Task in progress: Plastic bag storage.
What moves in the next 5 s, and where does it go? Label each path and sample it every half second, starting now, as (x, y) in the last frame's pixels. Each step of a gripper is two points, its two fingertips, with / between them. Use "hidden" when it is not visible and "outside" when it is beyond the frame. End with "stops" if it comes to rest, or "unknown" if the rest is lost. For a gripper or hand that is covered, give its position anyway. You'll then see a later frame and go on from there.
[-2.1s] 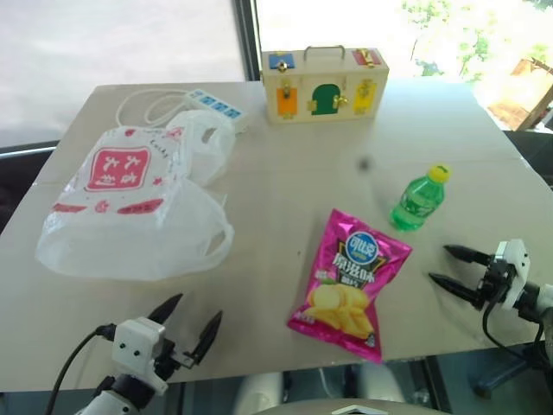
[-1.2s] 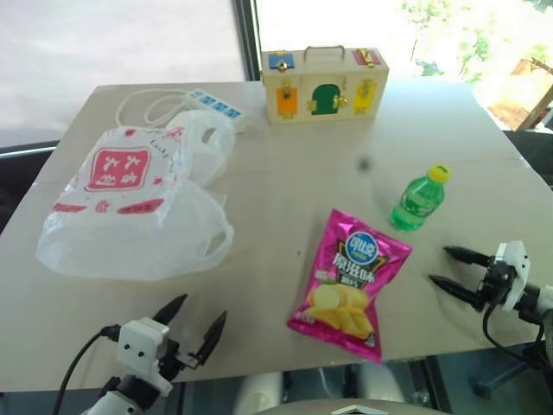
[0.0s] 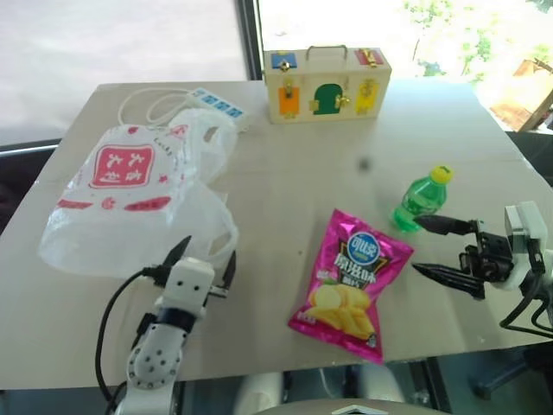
white plastic bag with red print: (145, 198) (142, 197) (149, 206) (149, 206) (151, 208) (158, 206) (191, 204) (221, 240) (210, 236) (238, 182) (255, 144)
pink potato chip packet: (348, 284) (348, 284) (348, 284) (335, 293) (327, 300) (328, 289) (325, 249) (317, 245) (253, 184) (275, 138) (294, 133)
green soda bottle with yellow cap: (419, 200) (419, 200) (419, 200) (419, 200) (419, 200) (420, 200) (421, 199) (414, 195) (412, 195) (405, 193) (397, 192)
left gripper: (191, 235)/(235, 249) (201, 239)/(207, 246) (208, 251)/(213, 257) (211, 252)/(216, 259) (211, 254)/(216, 261) (220, 247)/(225, 253) (262, 242)/(268, 247) (273, 322)/(278, 333) (275, 338)/(279, 349) (267, 289)/(272, 296) (252, 226)/(257, 229)
right gripper: (411, 265)/(413, 219) (406, 260)/(414, 220) (391, 272)/(404, 255) (356, 283)/(366, 273) (337, 285)/(345, 278) (336, 274)/(340, 272) (334, 238)/(338, 236) (324, 231)/(327, 228) (263, 178)/(266, 176) (287, 134)/(290, 132) (303, 128)/(305, 125)

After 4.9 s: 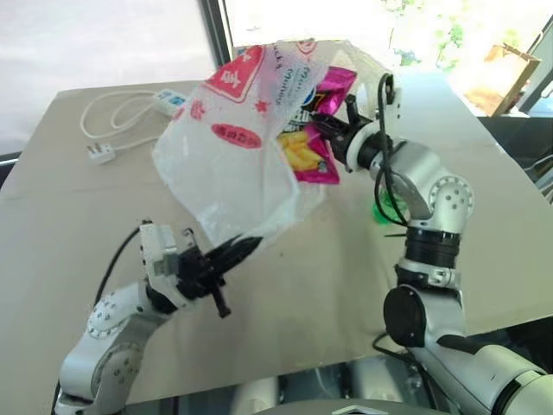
white plastic bag with red print: (257, 137) (247, 175) (263, 182) (267, 180) (271, 178) (271, 176) (265, 178) (257, 185) (263, 188) (261, 189) (269, 182)
pink potato chip packet: (301, 123) (270, 174) (270, 182) (273, 180) (276, 181) (276, 182) (274, 183) (272, 185) (278, 185) (276, 186) (282, 185)
green soda bottle with yellow cap: (397, 192) (397, 192) (404, 193) (407, 194) (368, 189) (305, 179) (268, 194) (260, 200) (261, 204) stops
left gripper: (257, 236)/(263, 239) (229, 185)/(232, 188) (214, 197)/(218, 201) (218, 201)/(221, 205) (220, 204)/(223, 208) (221, 208)/(225, 211) (225, 209)/(229, 213) (229, 214)/(232, 217) (229, 215)/(231, 219) (228, 217)/(231, 220) (224, 201)/(227, 204)
right gripper: (310, 118)/(313, 115) (272, 169)/(276, 166) (334, 126)/(350, 112) (392, 195)/(414, 173) (351, 204)/(371, 184) (278, 193)/(299, 178) (248, 207)/(266, 192) (256, 189)/(276, 177) (306, 184)/(325, 166) (352, 189)/(370, 175) (350, 156)/(354, 155)

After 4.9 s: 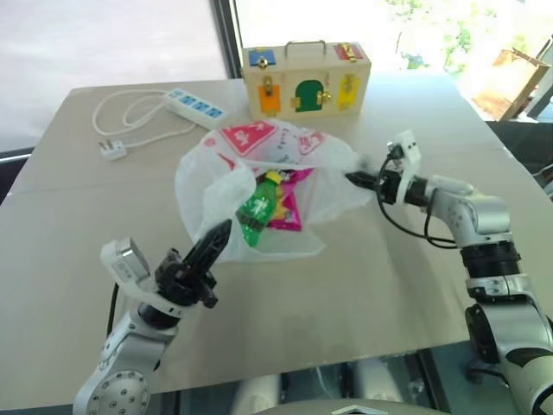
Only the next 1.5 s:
white plastic bag with red print: (266, 188) (274, 146) (260, 80) (285, 113)
pink potato chip packet: (278, 186) (294, 168) (304, 125) (310, 156)
green soda bottle with yellow cap: (258, 207) (259, 186) (261, 155) (280, 163)
left gripper: (229, 219)/(232, 222) (208, 146)/(212, 150) outside (165, 50)/(169, 54)
right gripper: (345, 176)/(348, 174) (367, 99)/(370, 97) outside (391, 123)/(391, 115)

